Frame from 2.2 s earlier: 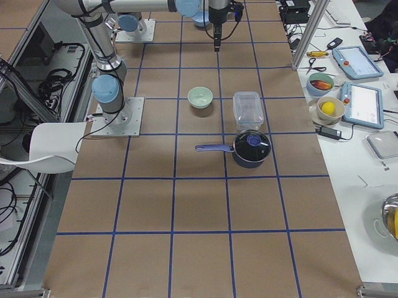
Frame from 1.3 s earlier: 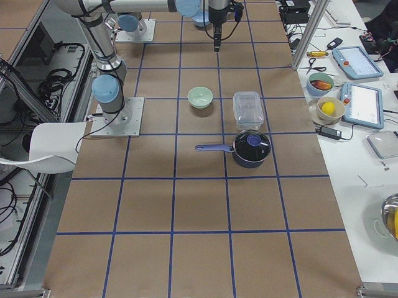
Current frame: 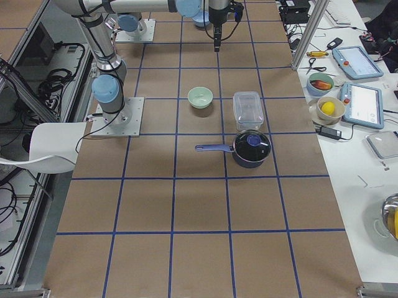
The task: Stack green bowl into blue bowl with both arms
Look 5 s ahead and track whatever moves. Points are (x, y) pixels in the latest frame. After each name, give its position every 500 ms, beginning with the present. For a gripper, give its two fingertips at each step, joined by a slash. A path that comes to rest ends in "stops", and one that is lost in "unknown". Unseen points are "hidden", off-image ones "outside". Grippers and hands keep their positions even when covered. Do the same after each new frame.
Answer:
blue bowl: (202, 19) (202, 19) (202, 19) (202, 19) (202, 19) (202, 19) (203, 20) (206, 26) (211, 36) (216, 46) (220, 57)
left gripper: outside outside outside (203, 20)/(204, 17) (201, 26)/(202, 22) (200, 28)/(201, 24) (201, 26)/(202, 24) (207, 29)/(208, 27) (215, 37)/(216, 35) (222, 45)/(224, 43) (226, 55)/(228, 54)

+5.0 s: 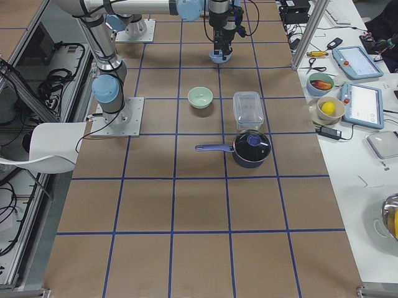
green bowl: (200, 97) (200, 97) (200, 97) (200, 97) (209, 86) (219, 72) (228, 60) (226, 61) (223, 62) stops
blue bowl: (220, 57) (221, 62) stops
left gripper: (226, 55)/(228, 53) (226, 60)/(229, 59) (227, 51)/(230, 50) (227, 30)/(229, 28) outside outside outside outside outside outside outside
right gripper: (216, 55)/(216, 51) (209, 78)/(210, 74) (204, 96)/(205, 92) (200, 110)/(202, 104) (207, 99)/(208, 94) (217, 83)/(218, 79) (225, 69)/(226, 66) (225, 68)/(225, 65) (224, 68)/(225, 65) (224, 66)/(225, 62) (225, 59)/(226, 56)

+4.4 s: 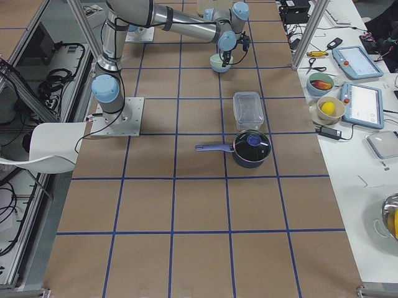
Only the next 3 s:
right gripper: (224, 67)/(225, 64) (225, 61)/(226, 58) (226, 55)/(227, 51) (227, 49)/(228, 45) stops

